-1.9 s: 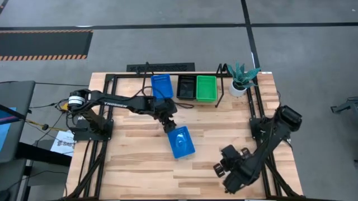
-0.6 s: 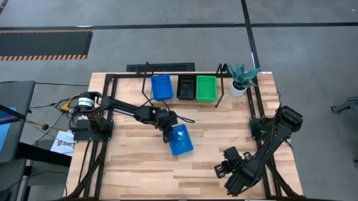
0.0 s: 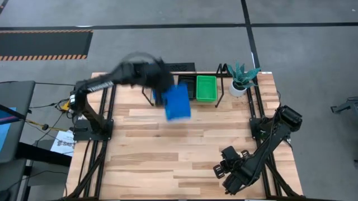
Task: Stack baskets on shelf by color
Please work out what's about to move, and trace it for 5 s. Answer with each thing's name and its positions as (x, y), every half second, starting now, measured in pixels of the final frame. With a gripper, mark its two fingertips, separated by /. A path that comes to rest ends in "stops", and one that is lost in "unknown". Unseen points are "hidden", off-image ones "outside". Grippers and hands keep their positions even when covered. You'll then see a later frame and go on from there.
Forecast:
blue plastic basket: (176, 102) (162, 64) (162, 76) (162, 79) (162, 80) (162, 82) (162, 83) (162, 84) (162, 86) stops
robot's left gripper: (171, 90)/(171, 90) (152, 55)/(152, 55) (156, 68)/(156, 68) (156, 68)/(156, 68) (154, 71)/(154, 71) (155, 71)/(155, 71) (155, 73)/(155, 73) (155, 73)/(155, 73) (154, 72)/(155, 74) (162, 73)/(163, 73) (163, 94)/(163, 94)
robot's right gripper: (223, 162)/(228, 159) (221, 160)/(226, 157) (220, 161)/(226, 158) (220, 161)/(225, 158) (220, 161)/(225, 158) (220, 161)/(225, 158) (220, 161)/(225, 158) (222, 164)/(227, 161) (222, 164)/(227, 160) (218, 159)/(223, 155) (196, 127)/(199, 122)

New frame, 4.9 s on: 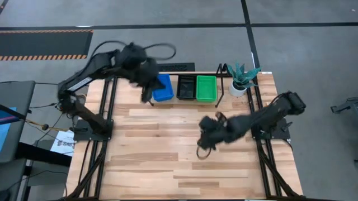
robot's left gripper: (166, 86)/(166, 86) (152, 115)/(152, 115) (149, 129)/(149, 130) (139, 128)/(139, 129) (133, 126)/(133, 126) (137, 130)/(137, 130) stops
robot's right gripper: (201, 134)/(205, 129) (216, 100)/(219, 95) (227, 108)/(226, 104) (237, 111)/(234, 106) (231, 116)/(229, 111) (225, 122)/(224, 117) (223, 124)/(223, 119) stops

